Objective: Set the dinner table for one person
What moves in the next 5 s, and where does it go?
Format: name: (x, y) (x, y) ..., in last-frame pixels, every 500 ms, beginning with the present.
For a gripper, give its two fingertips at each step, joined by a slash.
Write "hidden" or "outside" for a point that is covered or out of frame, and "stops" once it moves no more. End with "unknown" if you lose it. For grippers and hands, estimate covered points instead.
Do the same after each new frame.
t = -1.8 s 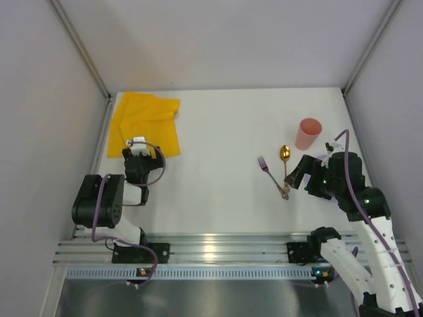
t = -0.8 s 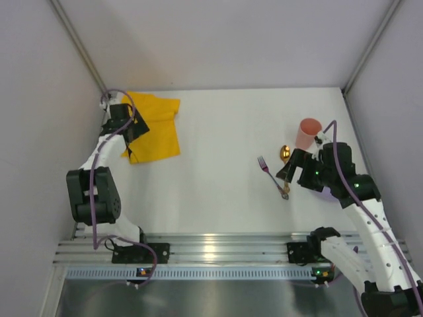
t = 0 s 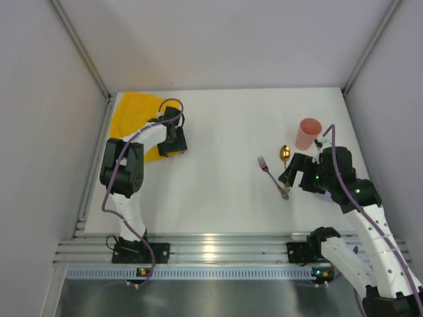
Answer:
yellow cloth placemat: (145, 127) (145, 127) (184, 133) (200, 135) (200, 135) (200, 135) (200, 135) (200, 135) (199, 134) (204, 132) (211, 142)
robot's left gripper: (168, 156)/(182, 152) (177, 150)/(177, 150) (220, 132)/(222, 132) (204, 139)/(226, 139) (176, 170)/(195, 167) (182, 175)/(195, 173) (188, 172)/(191, 172) (191, 171)/(191, 171) (190, 170)/(190, 170) (165, 158)/(165, 158) (158, 176)/(158, 176)
robot's right gripper: (280, 178)/(302, 183) (279, 179)/(302, 183) (279, 178)/(301, 182) (261, 149)/(282, 154) (236, 135)/(255, 140) (226, 149)/(244, 152) (232, 143)/(251, 145) (234, 141)/(251, 143) (238, 150)/(238, 150) (252, 126)/(252, 126) (274, 154)/(274, 154)

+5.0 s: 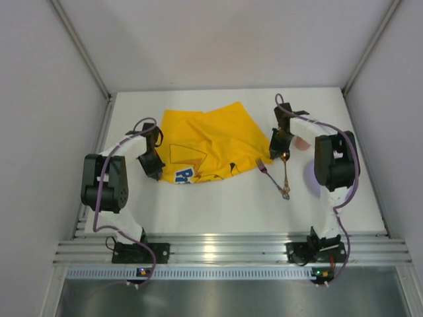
iridescent fork: (272, 178) (269, 180) (271, 182) (271, 182) (271, 182) (274, 186) (274, 190) (275, 192) stops
robot's left gripper: (159, 179)/(159, 179) (151, 177)/(166, 170) (152, 143)/(165, 137) (163, 143)/(172, 139) (157, 145)/(166, 141) (153, 145)/(162, 142) (159, 136)/(168, 132) (154, 138)/(169, 132) (146, 148)/(165, 138) (144, 158)/(164, 149) (141, 165)/(161, 155)
robot's right gripper: (271, 158)/(272, 158) (259, 146)/(275, 148) (241, 107)/(247, 108) (232, 122)/(232, 122) (242, 126)/(242, 126) (267, 128)/(267, 128) (277, 139)/(277, 139) (274, 132)/(290, 136) (271, 181)/(287, 183) (269, 190)/(282, 190) (265, 192)/(276, 191)

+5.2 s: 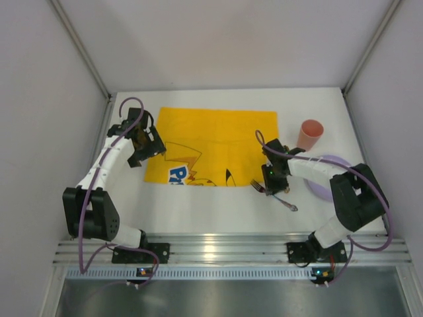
iridescent fork: (273, 195) (266, 208) (238, 183) (179, 153) (172, 147) (172, 153) stops
pink cup: (309, 135) (309, 135) (309, 135) (309, 135) (309, 135) (309, 135) (309, 135) (309, 135) (306, 135) (299, 133) (292, 131)
robot's left gripper: (141, 165)/(161, 155) (140, 166)/(160, 155) (140, 168)/(160, 158) (134, 170)/(155, 158) (134, 183)/(155, 171) (135, 185)/(156, 172) (143, 179)/(163, 168) (160, 172)/(180, 164) (162, 171)/(182, 163) (161, 171)/(181, 162) (161, 167)/(181, 159)
robot's right gripper: (267, 194)/(272, 193) (262, 201)/(262, 201) (237, 178)/(237, 178) (177, 150)/(178, 150) (171, 144)/(171, 145) (166, 143)/(178, 150) (260, 121)/(274, 126) (287, 170)/(295, 172) (285, 161)/(292, 163) (285, 168)/(292, 169) (286, 173)/(289, 174)

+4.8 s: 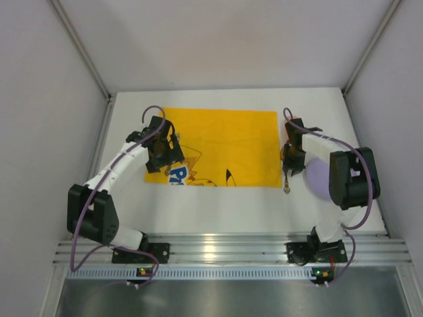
gold spoon: (286, 168) (286, 168) (278, 150) (249, 148) (243, 152) stops
pink cup: (295, 131) (285, 130) hidden (287, 130) (286, 130) (286, 130) (286, 130) (286, 130) (293, 121) (294, 93) (274, 129)
robot's left gripper: (160, 170)/(181, 162) (159, 167)/(180, 160) (160, 168)/(180, 160) (159, 168)/(180, 161) (156, 170)/(177, 163) (158, 172)/(179, 166) (158, 173)/(179, 167) (158, 175)/(179, 170) (158, 177)/(179, 174) (163, 177)/(184, 172) (170, 177)/(189, 171)
robot's right gripper: (286, 174)/(291, 175) (287, 173)/(288, 173) (279, 154)/(279, 154) (245, 150)/(245, 150) (243, 156)/(250, 156) (277, 128)/(292, 134) (278, 141)/(292, 151) (278, 133)/(288, 142) (289, 125)/(290, 126) (287, 90)/(287, 90) (267, 128)/(268, 128)

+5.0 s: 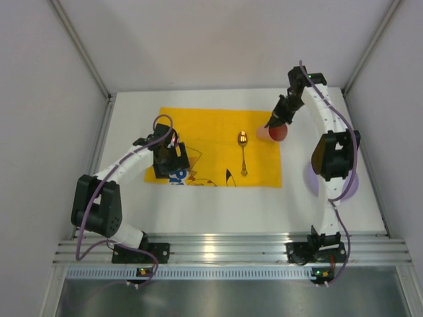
pink cup: (272, 132) (271, 133) (268, 132) (262, 129) (265, 126) stops
purple plate: (332, 178) (332, 178) (332, 178) (332, 178) (332, 178) (332, 178) (332, 178) (332, 178) (331, 175) (330, 167) (319, 166)
robot's left gripper: (170, 177)/(189, 170) (170, 178)/(189, 171) (171, 177)/(190, 170) (171, 174)/(190, 167) (171, 174)/(190, 168) (171, 175)/(190, 169) (171, 172)/(190, 166) (173, 171)/(192, 166) (171, 173)/(191, 168) (198, 150)/(219, 149) (274, 155)/(295, 169)
robot's right gripper: (267, 128)/(267, 129) (263, 129)/(266, 131) (255, 122)/(260, 126) (252, 116)/(257, 120) (262, 112)/(267, 117) (263, 112)/(268, 117) (298, 121)/(304, 125) (309, 159)/(317, 164) (311, 167)/(312, 167) (315, 154)/(315, 154) (307, 146)/(307, 146)

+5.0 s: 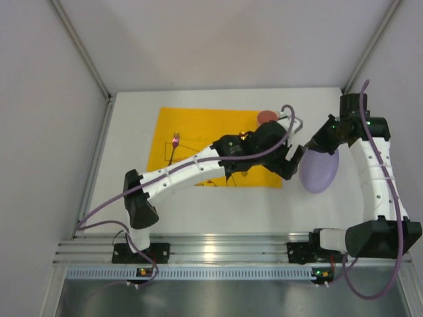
purple plate: (319, 166) (314, 167) (309, 169) (294, 156) (218, 135) (211, 139) (211, 151) stops
robot's left gripper: (274, 155)/(295, 169) (282, 161)/(302, 176) (283, 160)/(284, 160) (268, 155)/(269, 155) (190, 137)/(191, 137) (191, 144)/(192, 144) (185, 161)/(198, 157) (177, 134)/(197, 128) (152, 141)/(176, 134) (124, 166)/(149, 158) (122, 169)/(146, 162)
robot's right gripper: (307, 146)/(307, 146) (301, 145)/(302, 146) (297, 146)/(298, 146) (303, 93)/(321, 111) (308, 116)/(328, 132) (307, 127)/(328, 143) (306, 132)/(327, 148) (309, 130)/(331, 142) (299, 168)/(322, 176) (312, 185)/(335, 196) (302, 187)/(322, 195)

